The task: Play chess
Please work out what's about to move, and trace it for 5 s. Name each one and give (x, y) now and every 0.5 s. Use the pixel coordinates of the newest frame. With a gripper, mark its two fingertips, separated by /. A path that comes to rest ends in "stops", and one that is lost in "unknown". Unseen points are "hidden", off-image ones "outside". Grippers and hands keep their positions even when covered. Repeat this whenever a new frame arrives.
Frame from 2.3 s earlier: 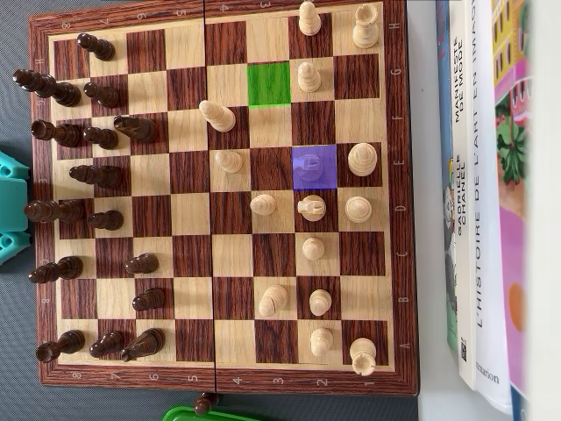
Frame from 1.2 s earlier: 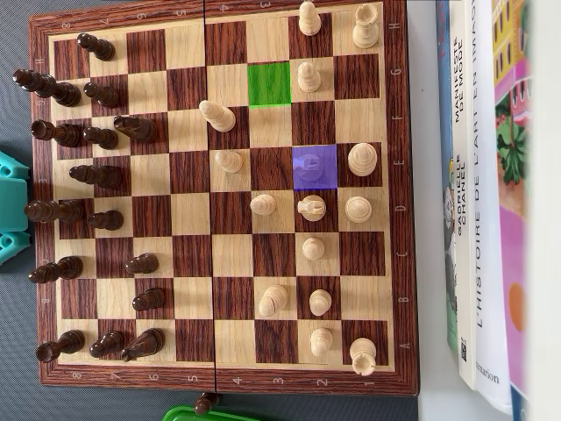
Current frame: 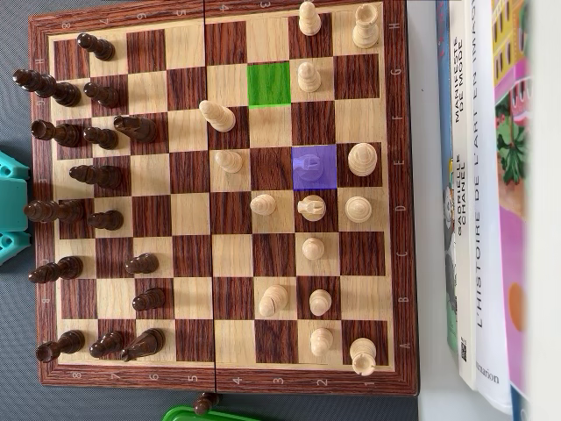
gripper: outside outside outside outside outside (196, 143)/(197, 171) (231, 148)/(232, 168) (261, 139)/(261, 157) (281, 135)/(279, 152) (293, 141)/(291, 159) (305, 141)/(303, 160)

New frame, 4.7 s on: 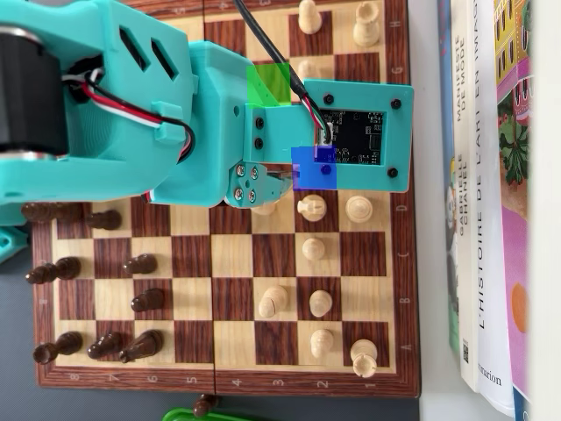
white chess knight: (309, 166) (309, 166) (309, 166) (309, 166) (309, 166) (309, 166) (306, 165) (293, 155) (275, 119) (256, 83) (263, 74)
gripper: (293, 141)/(291, 160) (307, 142)/(305, 161) (313, 151)/(311, 169) (311, 153)/(309, 171) (311, 153)/(310, 161) (311, 153)/(310, 156) (313, 151)/(312, 154) (289, 129)/(289, 132) (245, 78)/(245, 81) (250, 61)/(250, 64) (259, 59)/(259, 62)

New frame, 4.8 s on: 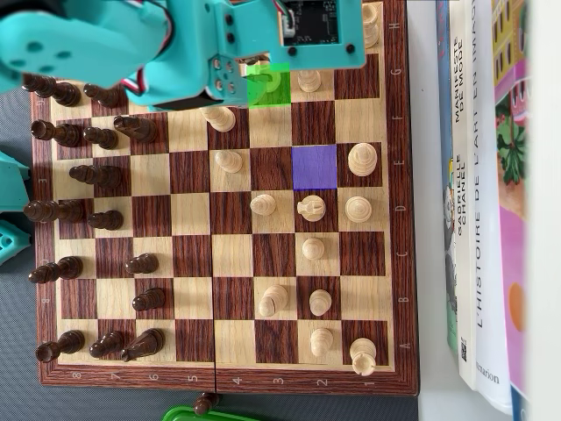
gripper: (261, 63)/(261, 66) (259, 60)/(259, 63) (259, 61)/(259, 66) (259, 61)/(260, 71) (258, 56)/(258, 69) (246, 46)/(247, 60) (232, 50)/(233, 69) (179, 164)/(179, 184) (163, 196)/(162, 218) (143, 205)/(141, 228) (85, 202)/(84, 230)

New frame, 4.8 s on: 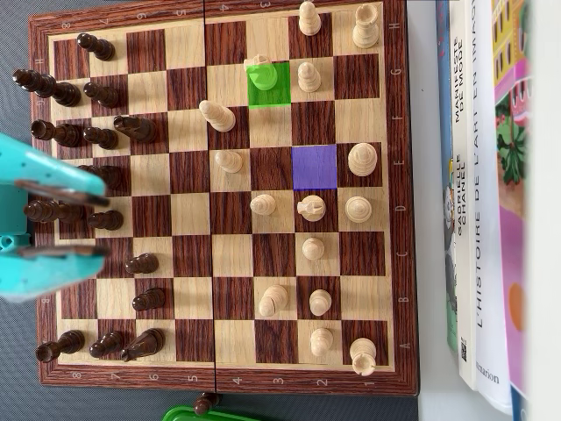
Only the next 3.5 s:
gripper: (122, 204)/(120, 229) outside outside outside outside outside outside outside

